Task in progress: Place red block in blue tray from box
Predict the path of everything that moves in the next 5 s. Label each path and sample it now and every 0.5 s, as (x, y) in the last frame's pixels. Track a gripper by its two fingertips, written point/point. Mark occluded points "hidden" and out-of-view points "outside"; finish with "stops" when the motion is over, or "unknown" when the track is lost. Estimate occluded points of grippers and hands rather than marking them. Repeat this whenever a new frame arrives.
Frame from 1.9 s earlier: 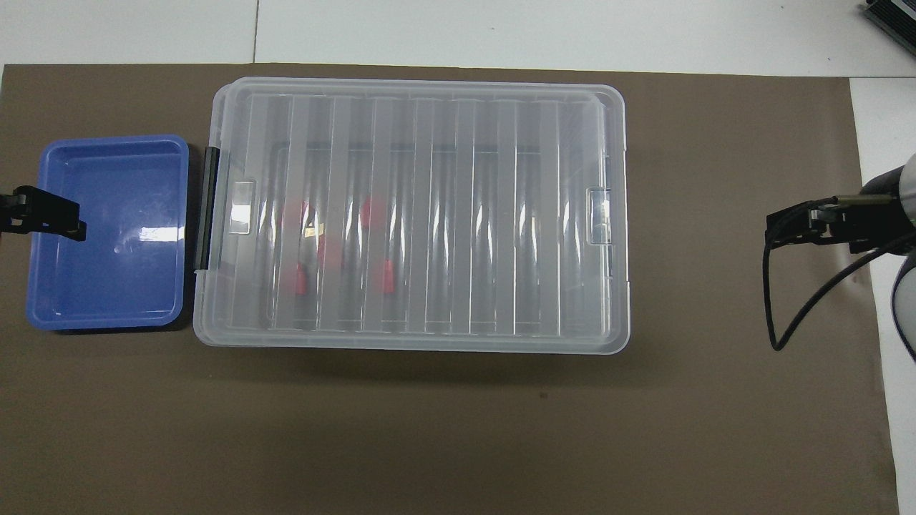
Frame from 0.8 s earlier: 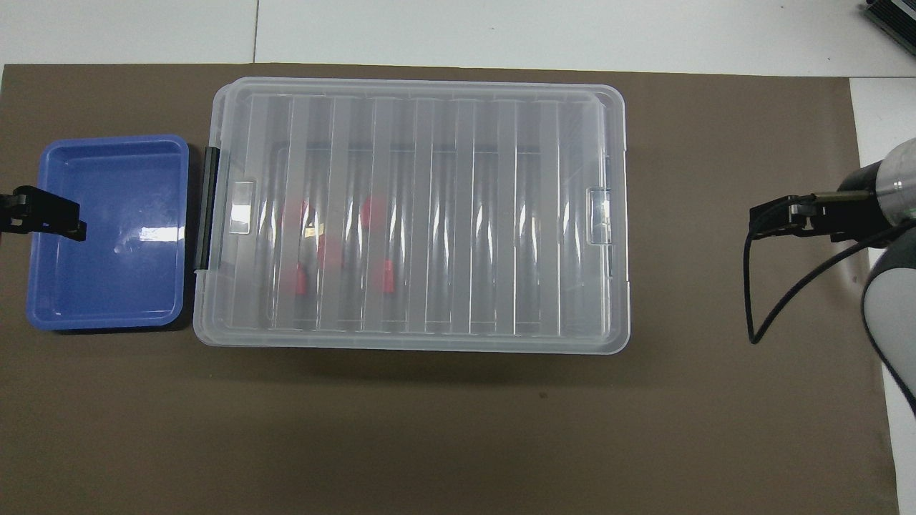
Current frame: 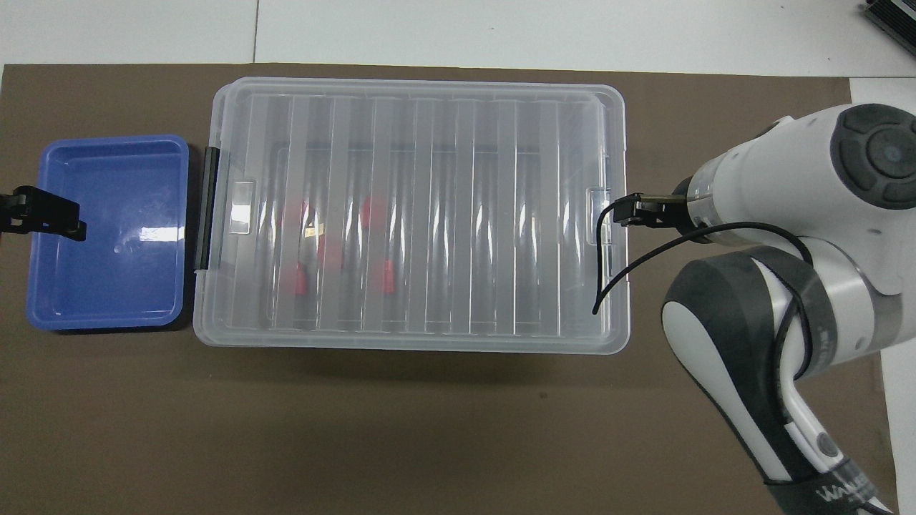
clear ribbed plastic lid: (417, 215) (417, 215) (417, 215) (432, 215) (493, 215) (548, 216) (577, 216) (592, 217) stops
robot's left gripper: (75, 230)/outside (75, 230)/outside (75, 230)/outside (75, 230)/outside (75, 231)/outside (75, 231)/outside (81, 225)/(0, 233) (191, 194)/(114, 213) (296, 200)/(234, 217) (332, 215)/(278, 230) (348, 224)/(300, 243)
robot's right gripper: (691, 224)/(629, 219) (672, 227)/(615, 222) (667, 230)/(610, 227) (695, 222)/(639, 222) (744, 213)/(688, 218) (790, 209)/(734, 217) (824, 209)/(769, 221) (837, 209)/(782, 222) (819, 205)/(761, 215) (810, 229)/(744, 232) (825, 245)/(751, 246)

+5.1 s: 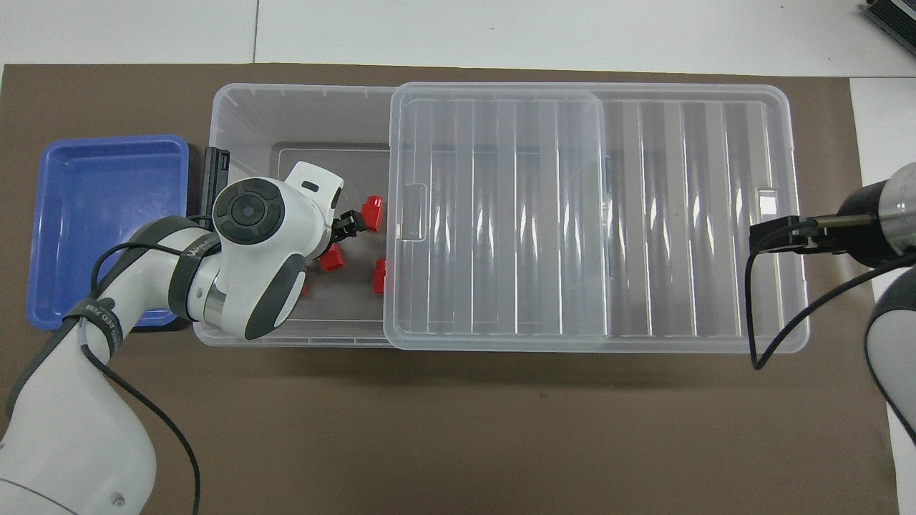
clear ribbed plastic lid: (594, 217) (594, 217) (594, 217) (594, 217) (594, 217) (594, 217) (594, 217) (594, 217) (594, 217) (590, 217) (559, 216)
red block: (329, 253) (329, 253) (330, 253) (328, 250) (267, 230) (131, 221) (56, 217) (81, 223) (112, 246) (127, 260) (137, 267)
robot's left gripper: (349, 227)/(302, 246) (353, 236)/(308, 257) (348, 243)/(320, 256) (339, 245)/(322, 252) (288, 221)/(267, 230) (139, 217)/(113, 221) (74, 215)/(50, 216) (93, 223)/(72, 224) (124, 246)/(104, 247) (139, 259)/(120, 260) (149, 268)/(130, 269)
robot's right gripper: (830, 245)/(755, 245) (837, 240)/(760, 240) (835, 240)/(759, 240) (837, 240)/(761, 240) (837, 241)/(761, 241) (839, 221)/(767, 218) (848, 195)/(784, 193) (871, 196)/(810, 192) (877, 201)/(818, 197) (855, 199)/(798, 197) (804, 193)/(755, 197)

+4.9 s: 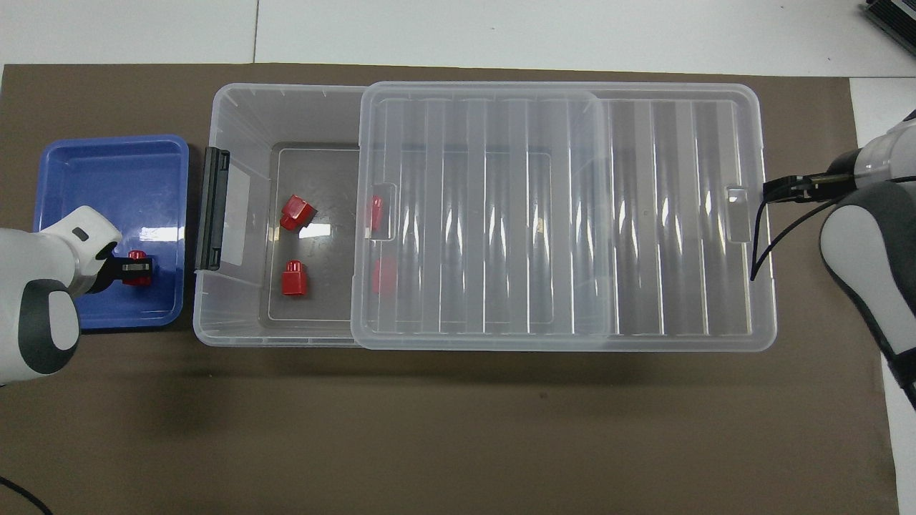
clear ribbed plastic lid: (563, 216) (548, 216) (501, 216) (452, 216) (431, 216) (407, 213) stops
robot's left gripper: (148, 267)/(129, 268) (149, 268)/(130, 269) (150, 268)/(132, 270) (152, 268)/(130, 270) (163, 266)/(112, 270) (130, 244)/(70, 246) (69, 248)/outside (78, 250)/(2, 249) (134, 244)/(59, 235) (134, 238)/(60, 229) (157, 230)/(87, 220)
robot's right gripper: (823, 194)/(770, 196) (763, 196)/(750, 198) (706, 198)/(705, 198) (660, 204)/(659, 204) (630, 212)/(629, 212) (620, 214)/(619, 214) (653, 207)/(652, 207) (726, 211)/(723, 211) (813, 217)/(759, 215) (837, 226)/(777, 225) (846, 233)/(769, 231)

